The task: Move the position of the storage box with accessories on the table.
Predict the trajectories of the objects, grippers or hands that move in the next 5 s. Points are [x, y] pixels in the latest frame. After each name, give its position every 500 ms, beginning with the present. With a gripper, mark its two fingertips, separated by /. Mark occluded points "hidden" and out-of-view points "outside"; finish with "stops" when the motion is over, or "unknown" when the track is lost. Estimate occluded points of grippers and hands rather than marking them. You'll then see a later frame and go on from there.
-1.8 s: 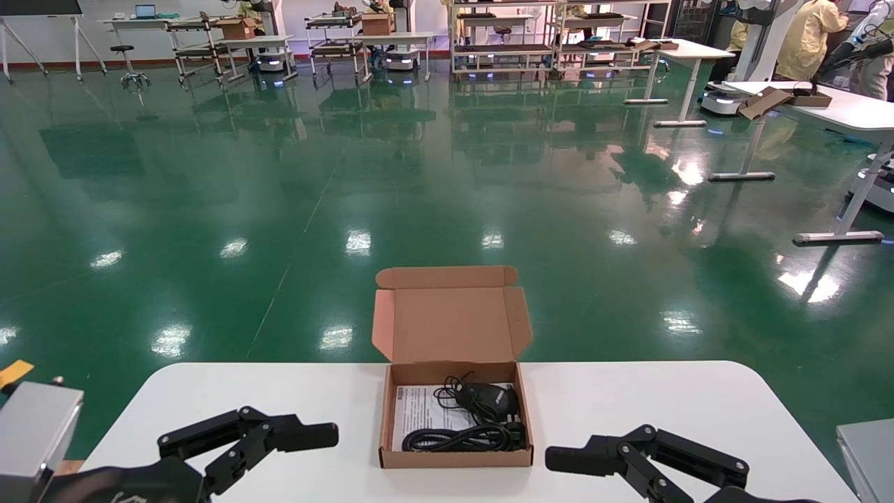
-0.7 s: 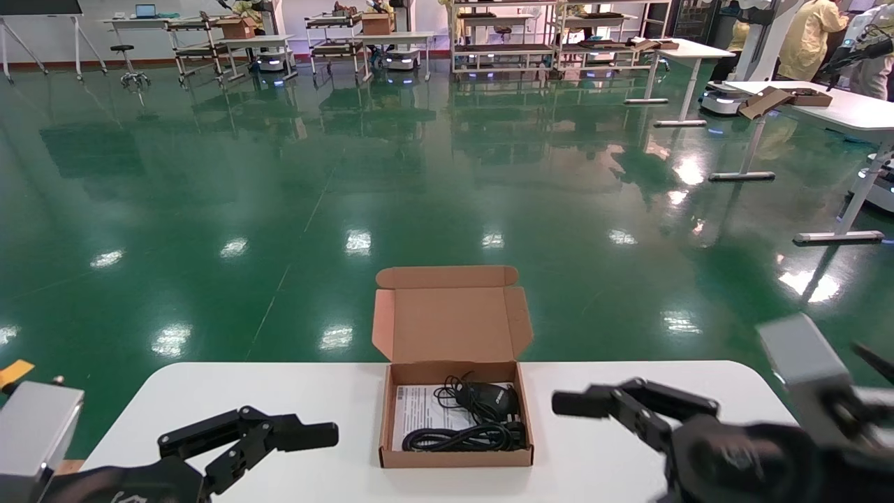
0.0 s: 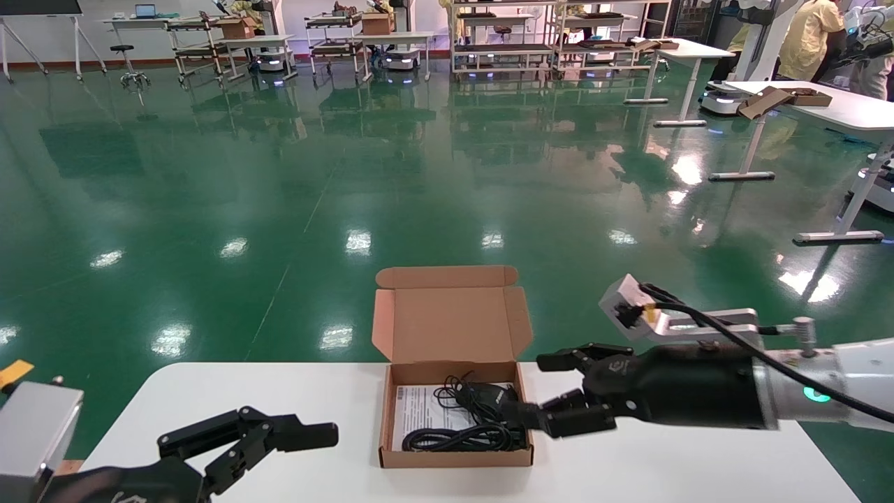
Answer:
open cardboard box with accessories: [454, 377] [454, 377] [454, 377] [454, 377] [454, 377] [454, 377] [454, 377] [454, 377] [454, 377] [451, 371] [443, 354]
robot's right gripper: [513, 406]/[539, 366] [503, 402]/[535, 374] [513, 399]/[546, 375] [525, 387]/[562, 376] [521, 386]/[561, 381] [516, 409]/[557, 402] [513, 422]/[555, 415] [514, 427]/[554, 420] [518, 429]/[547, 424] [524, 431]/[536, 429] [527, 425]/[530, 424]

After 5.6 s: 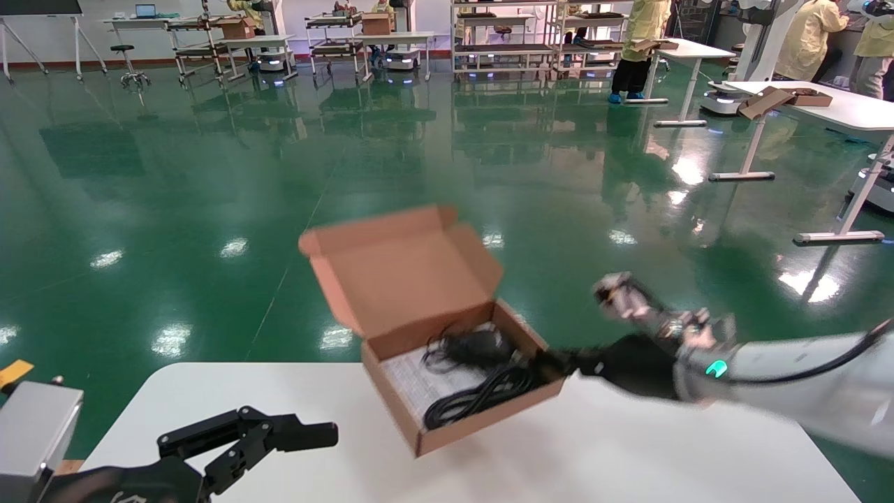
open cardboard box with accessories: [434, 334] [552, 270] [687, 263] [737, 323] [738, 386] [743, 417] [755, 429] [758, 438] stops
robot's right gripper: [548, 358]/[550, 357] [670, 298]/[672, 298] [805, 310]/[808, 309] [866, 376]/[870, 376] [870, 441]/[874, 441] [881, 482]/[884, 482] outside outside outside [874, 479]/outside [839, 425]/[886, 424]

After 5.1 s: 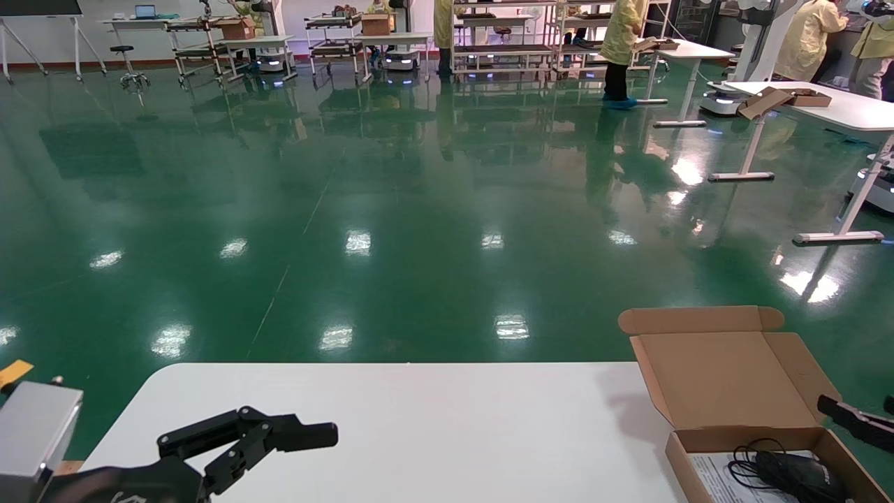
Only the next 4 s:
robot's right gripper: [837, 418]/[887, 417] [832, 415]/[888, 414] [763, 393]/[808, 380] [685, 391]/[717, 360] [620, 440]/[641, 378] outside/[576, 461] outside outside outside/[562, 502]

